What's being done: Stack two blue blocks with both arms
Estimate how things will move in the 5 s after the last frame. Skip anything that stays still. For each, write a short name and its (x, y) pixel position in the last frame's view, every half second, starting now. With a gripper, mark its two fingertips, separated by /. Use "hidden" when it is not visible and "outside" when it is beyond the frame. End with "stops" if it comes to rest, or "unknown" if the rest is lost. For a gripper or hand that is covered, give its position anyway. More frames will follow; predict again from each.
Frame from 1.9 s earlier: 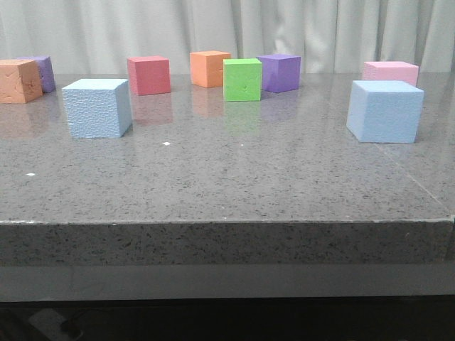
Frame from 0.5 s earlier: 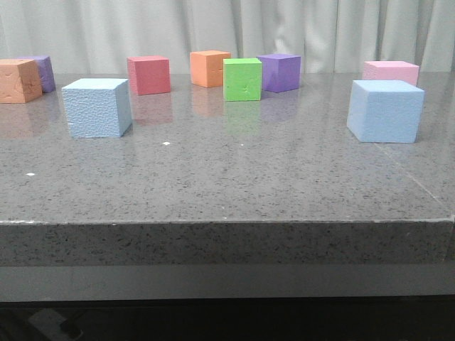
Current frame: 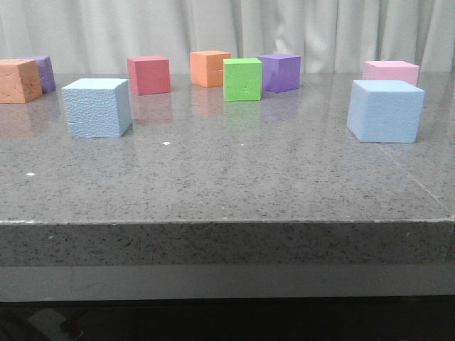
light blue foam block: (385, 111) (385, 111) (385, 111) (385, 111) (385, 111) (385, 111) (385, 111) (385, 111) (386, 110) (381, 99) (340, 63)
robot's right gripper: outside outside outside outside outside (408, 14)/outside (410, 14)/outside (391, 25)/(444, 26) (353, 85)/(401, 91) (358, 83)/(399, 88) (300, 41)/(342, 52)

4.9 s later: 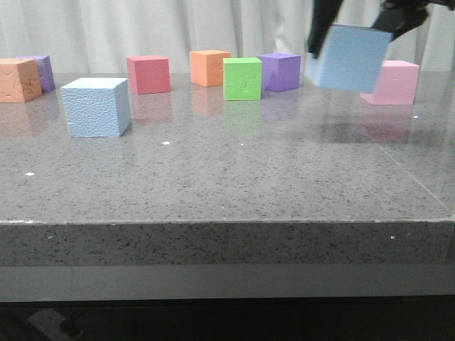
light blue foam block: (348, 58) (309, 87) (277, 112) stops
robot's left gripper: outside outside outside outside outside outside outside outside outside (60, 26)/(109, 32) (65, 71)/(113, 75)
robot's right gripper: (318, 39)/(360, 49) (259, 81)/(300, 86) (250, 91)/(297, 97) (271, 9)/(327, 10) outside outside outside stops

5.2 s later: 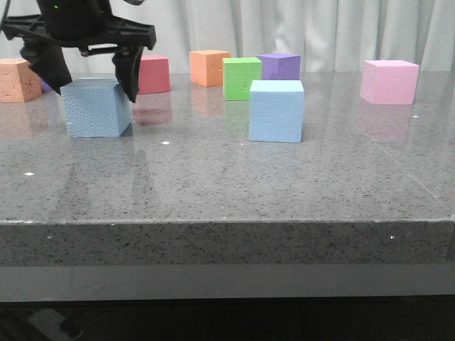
light blue foam block: (97, 107) (97, 107) (100, 107) (160, 33) (255, 9) (276, 41) (276, 55) (278, 60) stops
robot's left gripper: (73, 92)/(120, 95) (78, 106)/(124, 109) (85, 106)/(120, 108) (153, 35)/(177, 36) outside (275, 36)/(284, 52) (275, 41)/(286, 59) (274, 28)/(288, 49) outside outside outside

